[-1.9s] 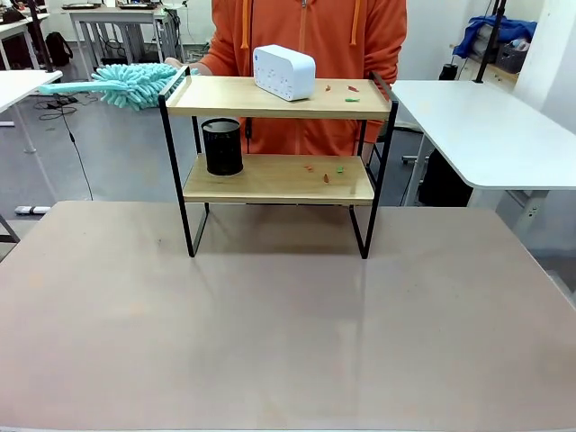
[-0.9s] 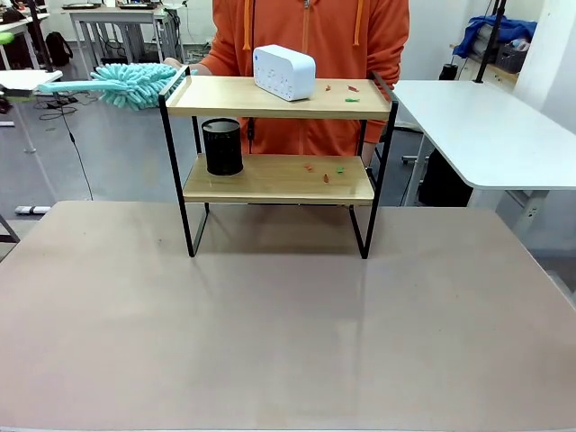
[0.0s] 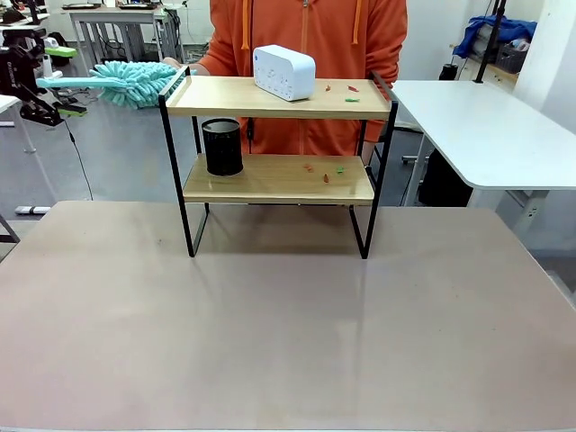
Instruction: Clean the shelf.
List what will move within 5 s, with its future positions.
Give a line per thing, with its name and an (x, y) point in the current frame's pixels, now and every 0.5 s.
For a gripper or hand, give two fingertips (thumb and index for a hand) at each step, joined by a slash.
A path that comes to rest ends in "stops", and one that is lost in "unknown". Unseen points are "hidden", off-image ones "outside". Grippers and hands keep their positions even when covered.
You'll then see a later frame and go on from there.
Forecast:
turquoise microfiber duster: (120, 84) (118, 83) (119, 81) (90, 59) (47, 133) (20, 170) (20, 167) (20, 167) (17, 115) (13, 49) (56, 2)
white rounded box device: (284, 73) (284, 73) (284, 73) (284, 73) (284, 73) (284, 73) (284, 73) (276, 35) (270, 20) (265, 13) (277, 14)
hand on the right: outside outside outside outside outside (320, 159)/(317, 173) (304, 69)/(275, 52) (292, 13)/(275, 14) (285, 11)/(267, 14) (278, 18)/(254, 16) (289, 20)/(264, 18)
robot's left gripper: (84, 71)/(90, 103) (84, 77)/(88, 96) (86, 89)/(87, 97) (42, 83)/(44, 90) outside outside outside outside outside outside outside

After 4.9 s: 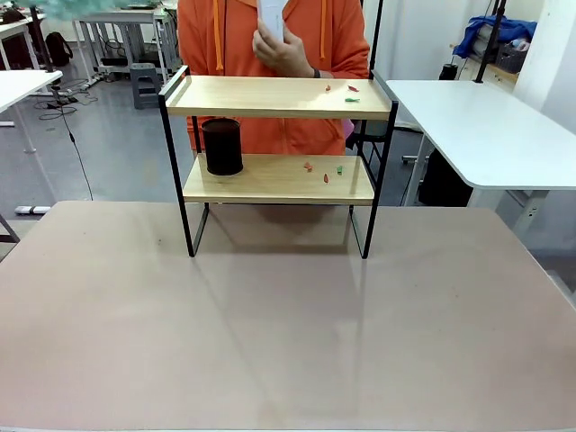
turquoise microfiber duster: (49, 2) (84, 3) (127, 14) (195, 51) (249, 61) (279, 74) (261, 83) (222, 92) (165, 44) (68, 70) (7, 108)
white rounded box device: (271, 15) (300, 8) (329, 2) (348, 1) (343, 1) (339, 2) (337, 3) (336, 3) (335, 3) (332, 3) (325, 13)
small orange scrap: (328, 88) (328, 88) (328, 88) (328, 88) (328, 88) hidden hidden hidden (334, 294) stops
small red scrap: (353, 88) (353, 88) (353, 88) (353, 88) (353, 88) (359, 91) (371, 144) (383, 231) (390, 283) stops
small green scrap: (352, 100) (352, 100) (352, 100) (352, 100) (352, 100) (352, 100) (358, 158) (368, 256) (374, 314) stops
hand on the right: (284, 23)/(258, 21) (313, 12)/(288, 9) (341, 2)/(317, 0) (359, 0)/(336, 0) (355, 1)/(331, 0) (351, 1)/(327, 0) (349, 1)/(325, 0) (348, 2)/(323, 0) (347, 2)/(322, 0) (344, 2)/(319, 0) (341, 8)/(317, 5)
robot's left gripper: outside outside (74, 17)/(69, 23) (160, 66)/(155, 69) (222, 68)/(216, 72) (254, 95)/(247, 97) (229, 103)/(223, 106) (98, 91)/(101, 97) (36, 56)/(40, 63) outside outside

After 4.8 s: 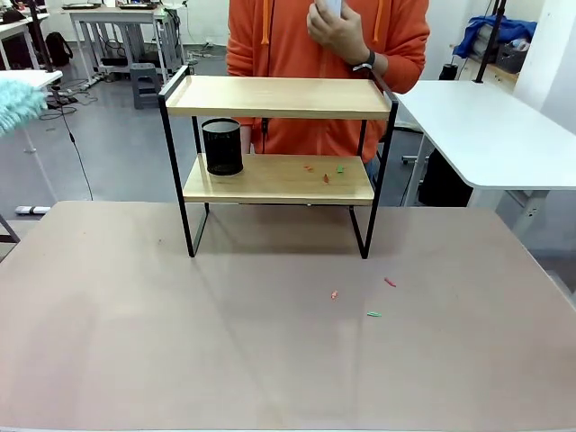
turquoise microfiber duster: (7, 110) (8, 106) (8, 103) (10, 100) (14, 99) (18, 98) (38, 126) (67, 174) (90, 192) (113, 189) (159, 182)
white rounded box device: (330, 3) (317, 27) (305, 52) (294, 72) stops
black mesh pen holder: (222, 147) (222, 147) (222, 147) (229, 136) (260, 82) (291, 29) (300, 8) (294, 9) (300, 11) (315, 13) (326, 14)
hand on the left: outside outside outside (246, 119)/(213, 114) (264, 69)/(253, 69) (281, 20)/(292, 24) (284, 0)/(303, 4) (278, 0)/(295, 1) (284, 0)/(300, 0) (298, 0)/(313, 1) (310, 0)/(325, 2)
hand on the right: (343, 2)/(318, 0) (339, 17)/(317, 13) (335, 31)/(316, 26) (331, 43)/(316, 36) outside outside outside (364, 189)/(368, 203) (365, 188)/(369, 203) (366, 188)/(371, 203) (371, 191)/(375, 206)
robot's left gripper: outside outside outside outside outside outside outside outside (6, 251)/(5, 255) (10, 232)/(8, 237) (134, 219)/(130, 223)

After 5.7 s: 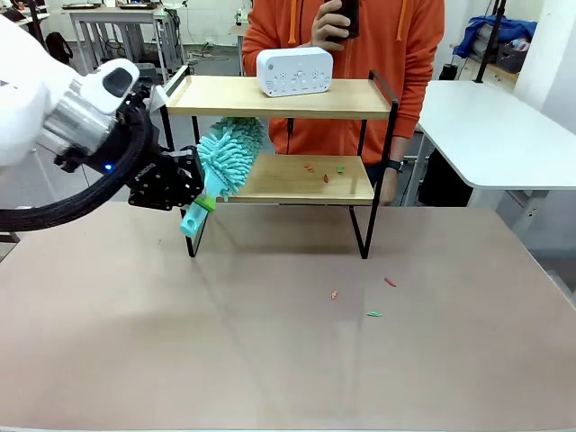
turquoise microfiber duster: (223, 171) (234, 171) (268, 179) (301, 191) (306, 209) (265, 237) (199, 228) (106, 161) (13, 94) (12, 100) (11, 106)
black mesh pen holder: (341, 15) (342, 16) (342, 17) (343, 18) (343, 19) (343, 20) (344, 21) (344, 22) (345, 23) (310, 70) (275, 117)
small orange scrap: (309, 168) (309, 168) (309, 168) (337, 177) (357, 217) (364, 271) (368, 274) stops
small red scrap: (326, 178) (326, 178) (326, 178) (339, 186) (344, 227) (339, 282) stops
small green scrap: (340, 170) (340, 170) (340, 170) hidden hidden hidden (364, 239) stops
hand on the left: (326, 0)/(341, 4) (327, 0)/(342, 5) (328, 1)/(343, 6) (328, 1)/(344, 6) (328, 3)/(344, 7) (329, 4)/(344, 10) (329, 5)/(345, 11) (329, 6)/(345, 12) (329, 6)/(345, 13) (295, 56)/(305, 67) (261, 106)/(265, 122)
robot's left gripper: (214, 207)/(208, 210) (227, 210)/(222, 212) (261, 218)/(255, 220) (299, 233)/(292, 234) (300, 250)/(293, 251) (209, 300)/(203, 298) (165, 296)/(161, 295) outside outside outside outside

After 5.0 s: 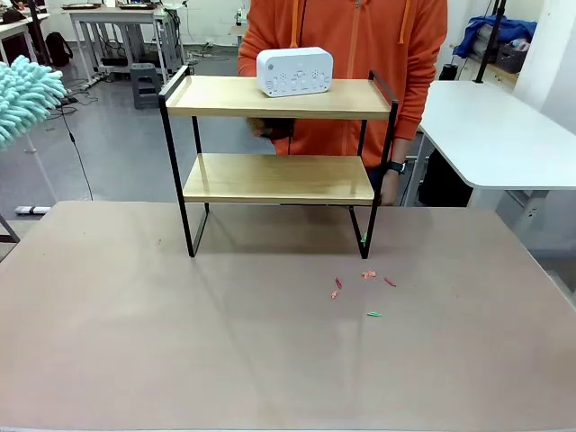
turquoise microfiber duster: (11, 106) (23, 79) (95, 142) (104, 187) (180, 229) (236, 207) (253, 201) (260, 199) (266, 198) (269, 196) (272, 193)
black mesh pen holder: (275, 117) (229, 145) (225, 147) hidden (225, 147) stops
hand on the left: (261, 106)/(265, 122) (251, 131)/(206, 135) outside outside outside outside outside outside outside outside outside
robot's left gripper: outside outside outside outside outside (9, 220)/(23, 225) (54, 217)/(64, 221) (58, 211)/(68, 215) (58, 211)/(68, 215) (44, 202)/(73, 215) outside/(56, 184)
robot's right gripper: outside outside (527, 37)/outside (534, 44)/outside (400, 91)/(412, 28) (360, 172)/(367, 121) (373, 191)/(391, 137) (373, 204)/(386, 169) (385, 216)/(394, 201) (386, 215)/(390, 207) (390, 212)/(395, 204)

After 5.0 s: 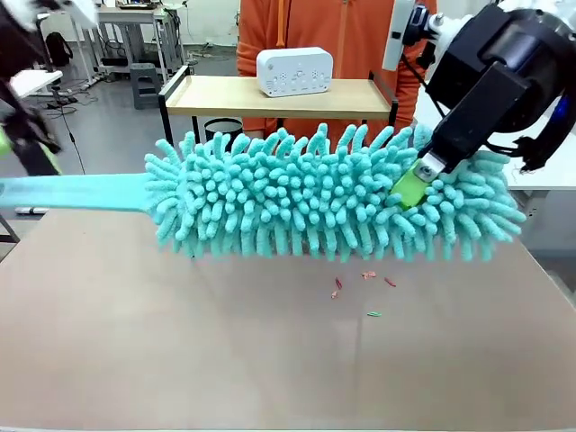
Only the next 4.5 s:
turquoise microfiber duster: (272, 193) (384, 109) (501, 86) (534, 127) (532, 170) (531, 176) (527, 173) (452, 109) (369, 46) (335, 50)
hand on the right: outside (375, 198)/(379, 212) (375, 198)/(379, 212) (418, 179)/(400, 194) (490, 148)/(435, 164) (485, 144)/(454, 151) (476, 143)/(454, 147) (424, 116)/(408, 124) (365, 90)/(356, 100) (337, 88)/(328, 99)
robot's left gripper: outside/(56, 184) outside outside outside outside outside outside outside outside/(53, 167) outside/(51, 166)
robot's right gripper: (390, 212)/(395, 204) (456, 148)/(462, 138) outside (571, 203)/(573, 193) (573, 200)/(574, 191) (574, 200)/outside (572, 217)/outside (562, 201)/outside (455, 182)/(478, 119) (464, 182)/(486, 120)

